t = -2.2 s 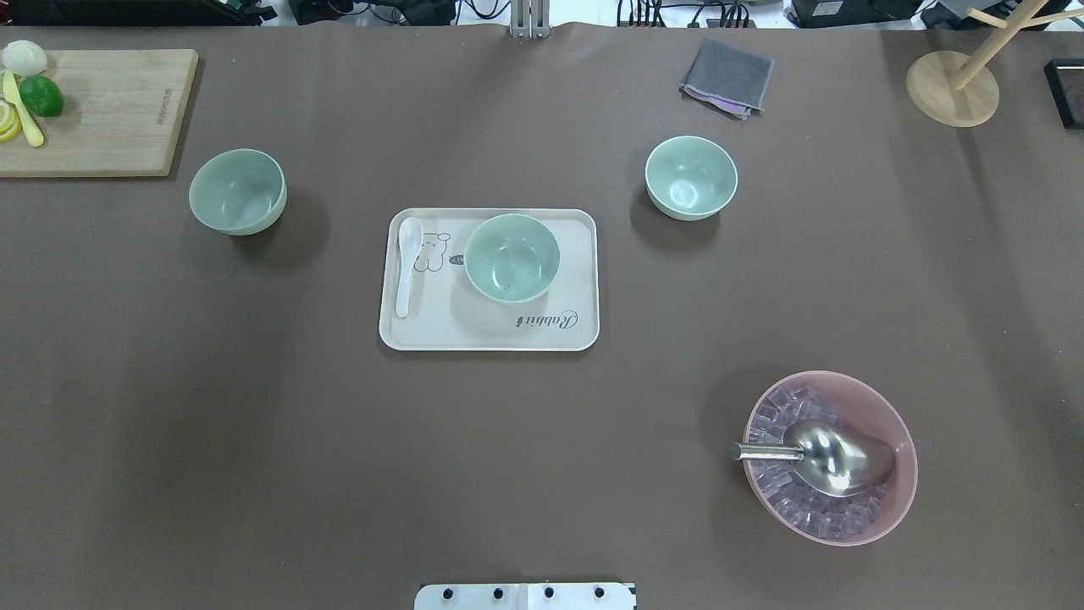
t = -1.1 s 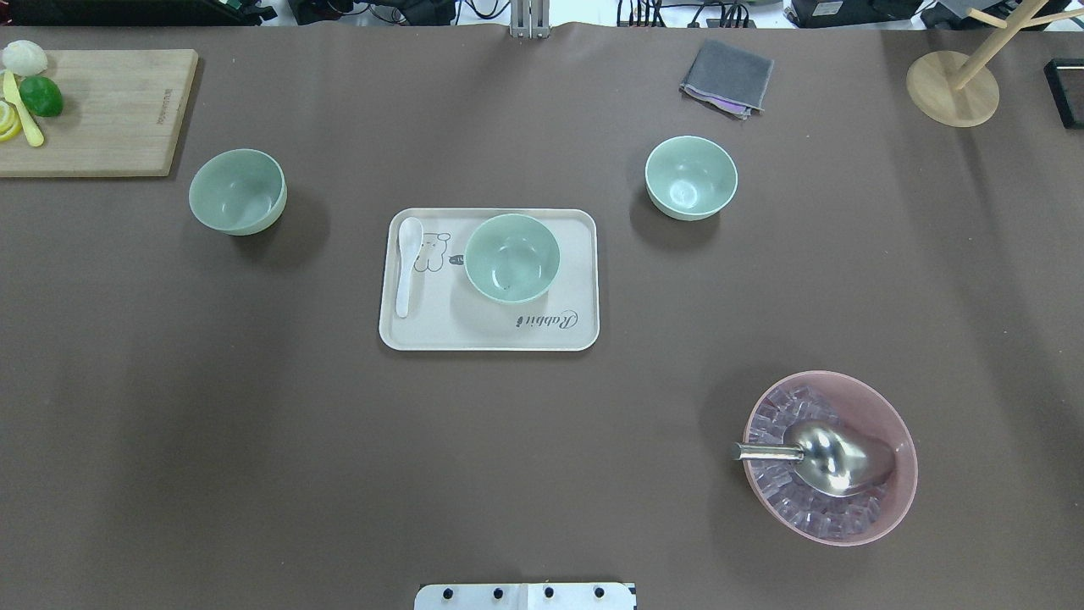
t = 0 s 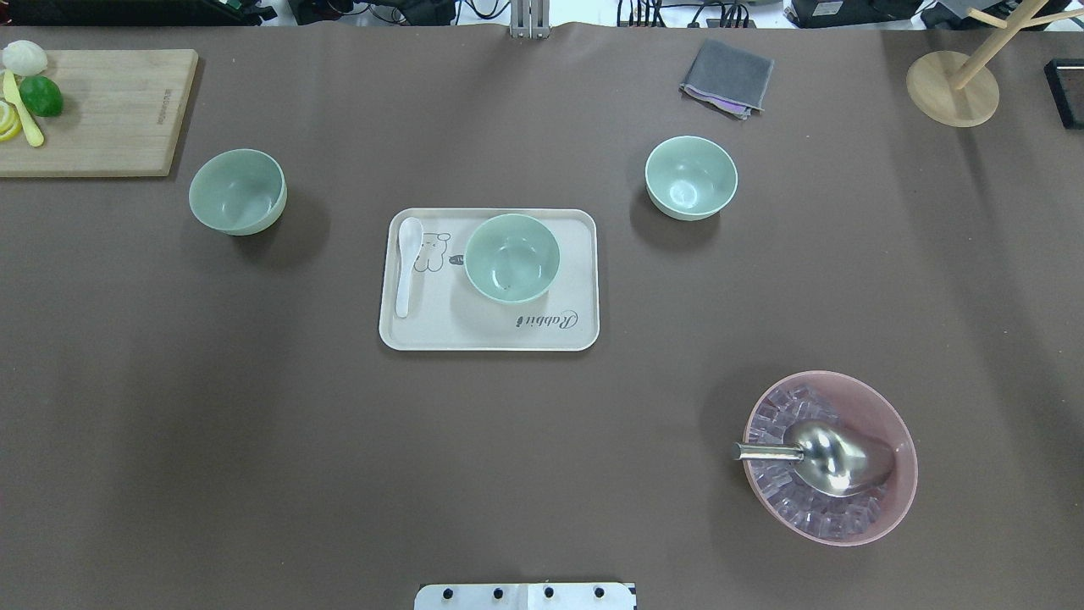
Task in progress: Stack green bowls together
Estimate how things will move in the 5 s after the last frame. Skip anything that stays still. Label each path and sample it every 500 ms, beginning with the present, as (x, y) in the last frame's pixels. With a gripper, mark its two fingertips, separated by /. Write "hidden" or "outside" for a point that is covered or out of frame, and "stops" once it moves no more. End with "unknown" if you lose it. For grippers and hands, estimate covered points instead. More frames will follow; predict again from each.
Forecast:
robot's left gripper: outside outside outside outside outside outside/(35, 179) (119, 213)/(183, 212) (160, 204)/(221, 204) (168, 190)/(228, 192) (159, 185)/(215, 188) (176, 190)/(210, 191)
robot's right gripper: outside outside outside outside outside outside (1066, 212)/outside (1017, 205)/outside (996, 197)/(1064, 198) (990, 194)/(1058, 195) (986, 192)/(1054, 194)

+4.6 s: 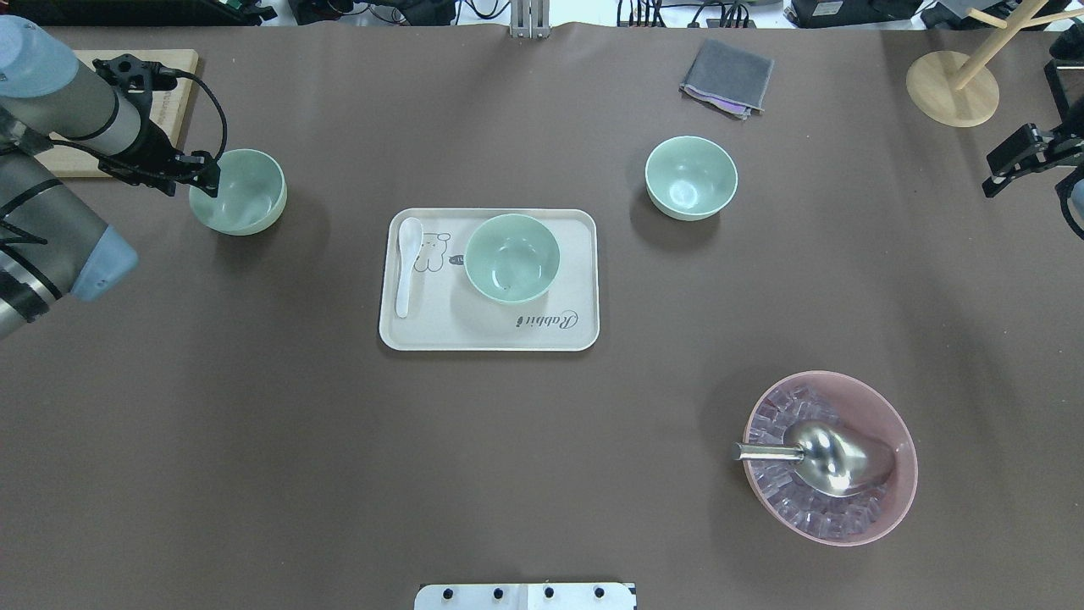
green bowl: (237, 191) (238, 190) (247, 180) (278, 148) (310, 116) (327, 102) (337, 108) (395, 136) (443, 174) (477, 189) (499, 221)
green bowl: (691, 178) (691, 178) (691, 178) (691, 178) (691, 178) (691, 178) (691, 179) (687, 186) (679, 182) (672, 169) (672, 153)
robot's left gripper: (165, 186)/(214, 188) (181, 190)/(212, 190) (201, 178)/(203, 178) (198, 111)/(200, 110) (261, 105)/(264, 104) (284, 114)/(286, 113) (288, 117)/(290, 117) (344, 147)/(347, 146) (394, 188)/(396, 188) (428, 203)/(430, 202) (453, 243)/(455, 243)
robot's right gripper: (989, 193)/(1057, 195) (986, 192)/(1054, 193) (981, 188)/(1048, 189) (867, 177)/(934, 179) (742, 191)/(800, 195) (711, 187)/(766, 192) (705, 191)/(748, 195) (722, 201)/(727, 201) (716, 193)/(720, 193) (712, 181)/(715, 181) (709, 169)/(712, 170)

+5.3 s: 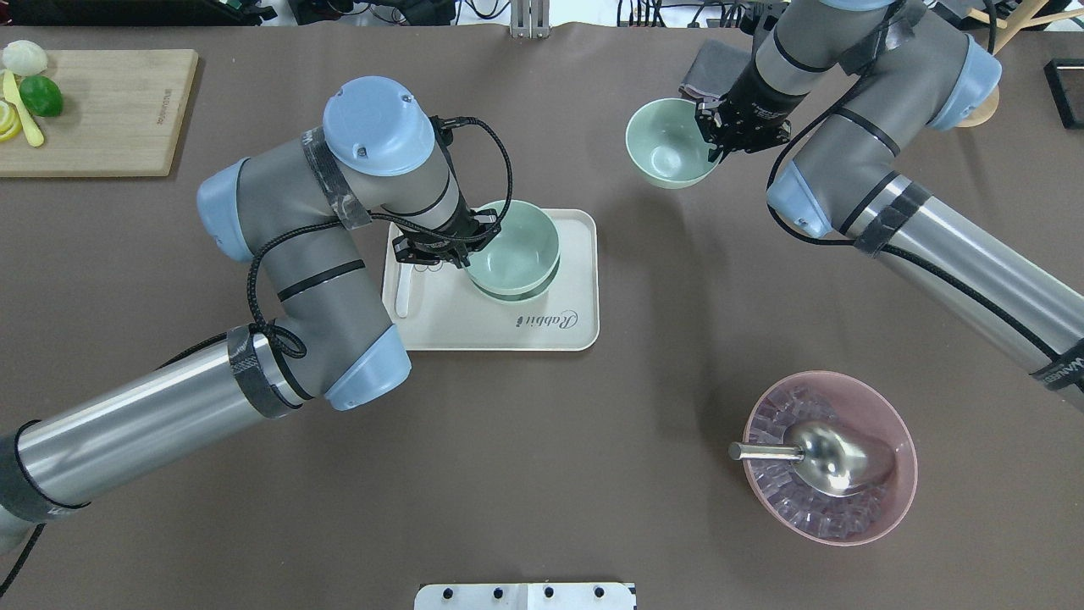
green bowl: (672, 142) (674, 142) (675, 141) (678, 142) (679, 142) (679, 142) (678, 141) (667, 135) (630, 126) (571, 142) (534, 187)
robot's left gripper: (458, 258)/(460, 257) (459, 261)/(461, 260) (459, 261)/(462, 260) (465, 259)/(467, 258) (464, 258)/(467, 258) (463, 259)/(465, 259) (464, 258)/(473, 255) (433, 233)/(485, 216) (356, 185)/(420, 169) (266, 159)/(332, 149) (256, 160)/(322, 151)
robot's right gripper: (712, 159)/(715, 159) (715, 155)/(718, 156) (715, 156)/(718, 157) (717, 158)/(720, 159) (717, 159)/(720, 159) (717, 159)/(720, 159) (717, 158)/(720, 159) (711, 152)/(714, 153) (670, 146)/(673, 147) (587, 176)/(590, 177) (560, 216)/(564, 217)

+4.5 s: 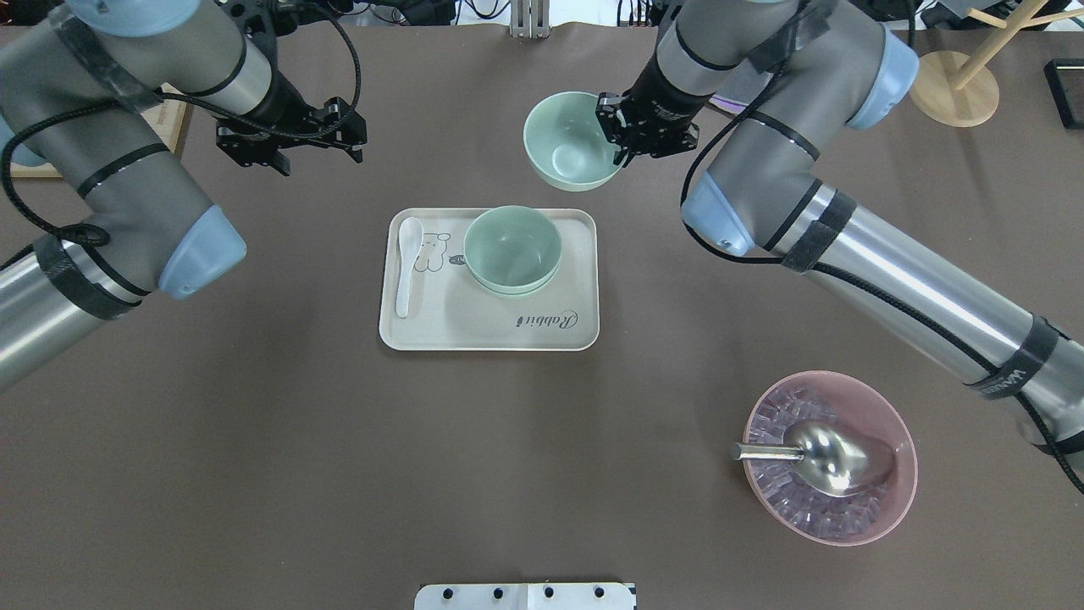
green bowl: (572, 141) (535, 186) (510, 219) (511, 228) (511, 236) stops
robot's left gripper: (267, 159)/(333, 149) (256, 160)/(322, 151) (256, 161)/(321, 152) (256, 163)/(322, 154) (256, 163)/(322, 154) (220, 149)/(287, 139) (7, 134)/(86, 136) outside outside outside outside
robot's right gripper: (588, 174)/(592, 175) (561, 215)/(564, 216) (556, 239)/(559, 239) (555, 248)/(558, 249) (538, 235)/(578, 243) (562, 205)/(626, 222) (704, 217)/(779, 223) (952, 216)/(1024, 200) outside outside outside

